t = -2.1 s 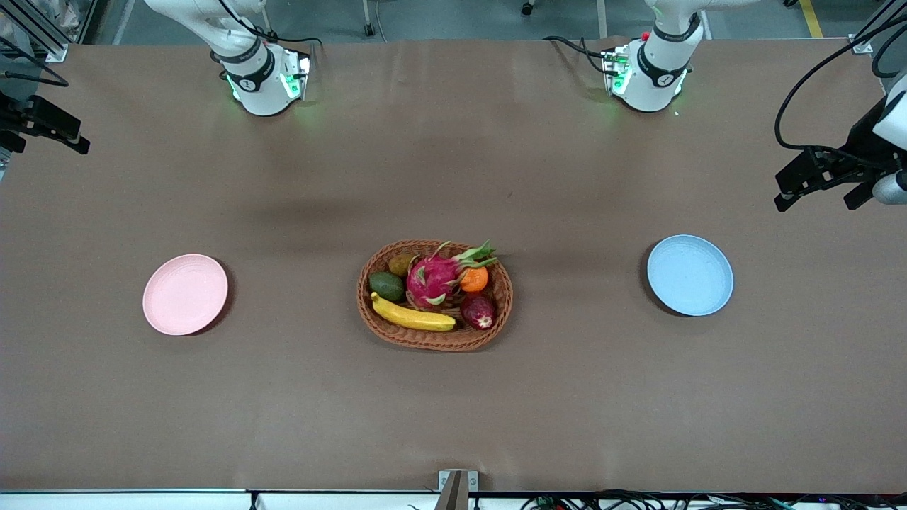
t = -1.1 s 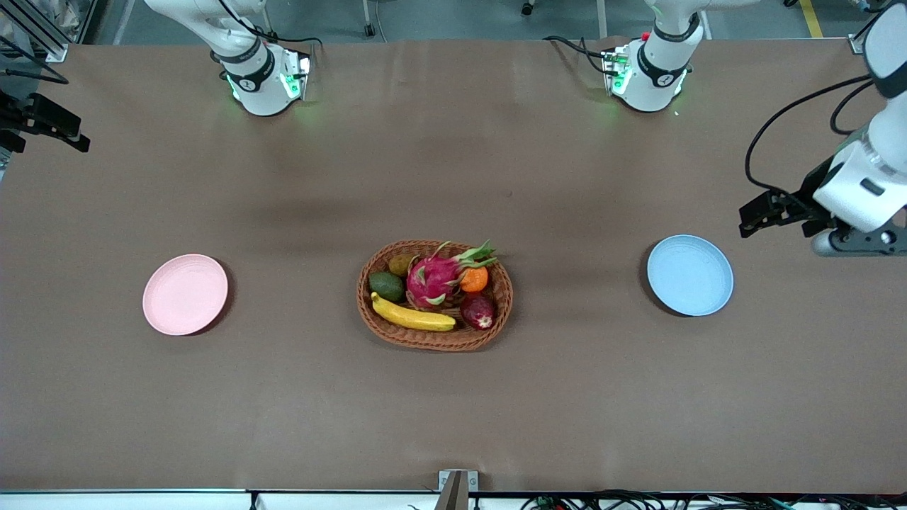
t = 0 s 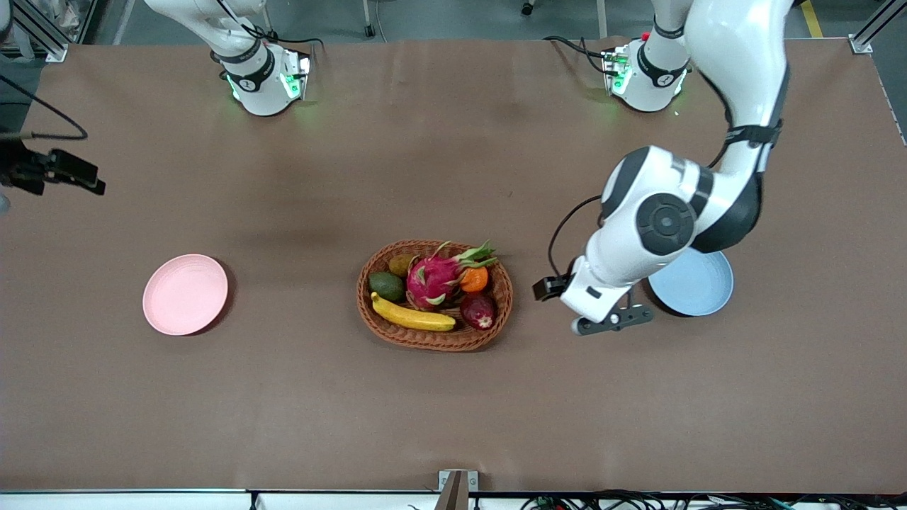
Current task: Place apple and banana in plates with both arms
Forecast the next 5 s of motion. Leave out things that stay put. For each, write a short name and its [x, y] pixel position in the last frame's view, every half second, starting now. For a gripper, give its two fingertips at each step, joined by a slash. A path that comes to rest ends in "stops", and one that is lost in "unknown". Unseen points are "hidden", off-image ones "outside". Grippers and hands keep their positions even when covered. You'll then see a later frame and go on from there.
red apple: [478, 312] [478, 312] [478, 312] [478, 312] [478, 312] [478, 311] [485, 308] [597, 298] [670, 275] [701, 275] [699, 278]
robot's left gripper: [542, 297]/[585, 288] [478, 310]/[517, 301] [458, 309]/[495, 301] [458, 310]/[494, 303] [456, 311]/[489, 304] [456, 314]/[485, 308] [463, 307]/[495, 301] [575, 289]/[612, 286] [648, 263]/[683, 263] [681, 266]/[714, 265] [680, 271]/[710, 270]
robot's right gripper: [45, 191]/[102, 191] [82, 233]/[134, 239] [202, 253]/[243, 275] [288, 275]/[322, 299] [332, 287]/[364, 309] [350, 299]/[379, 318] [363, 300]/[387, 315] [364, 300]/[386, 313] [364, 293]/[389, 308] [368, 291]/[393, 305] [377, 292]/[392, 300]

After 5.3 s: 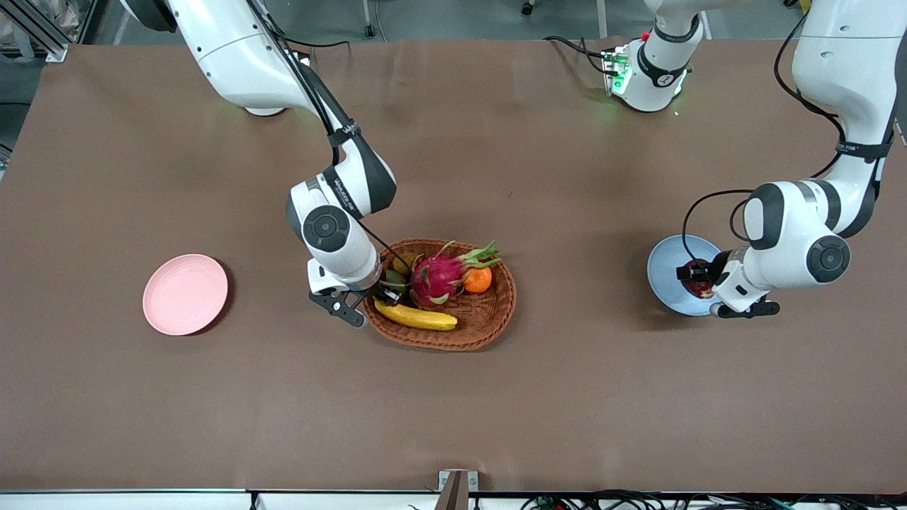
yellow banana: [415, 317] [415, 317] [414, 317] [403, 312] [332, 307] [236, 309] [209, 293] [183, 278] [186, 297] stops
robot's left gripper: [680, 274]/[709, 272] [676, 277]/[704, 274] [684, 281]/[720, 278] [732, 268]/[776, 265] [785, 224]/[839, 221] [822, 221]/[883, 218] [823, 202]/[887, 204] stops
robot's right gripper: [376, 294]/[389, 301] [378, 297]/[386, 302] [378, 298]/[384, 301] [363, 291]/[369, 294] [284, 291]/[291, 295] [184, 300]/[191, 302] [129, 280]/[134, 282] [136, 271]/[141, 273] [133, 274]/[150, 280] [93, 287]/[126, 292] [75, 251]/[119, 257]

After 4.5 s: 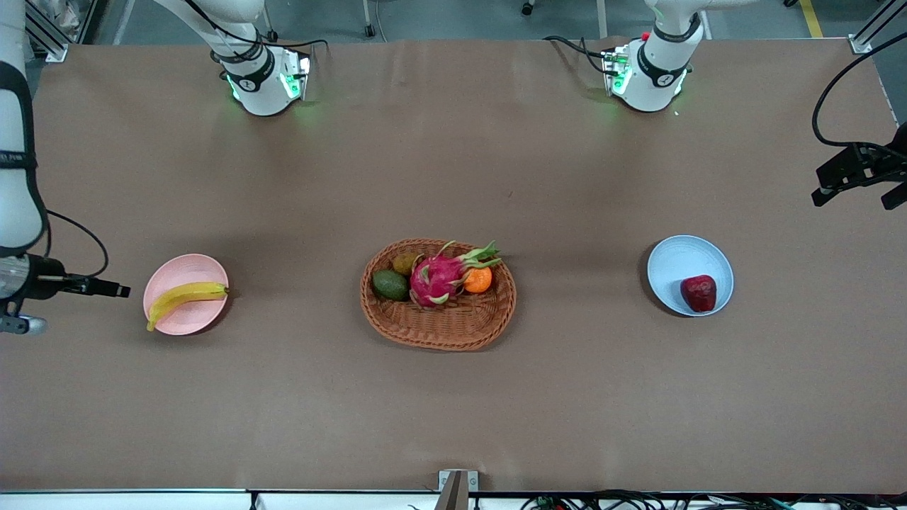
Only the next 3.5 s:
robot's right gripper: [93, 287]/[127, 292] [75, 252]/[119, 258] [48, 238]/[99, 243] [58, 238]/[110, 242] [53, 220]/[108, 224] [41, 181]/[97, 185] [32, 164]/[90, 168] [18, 149]/[78, 153]

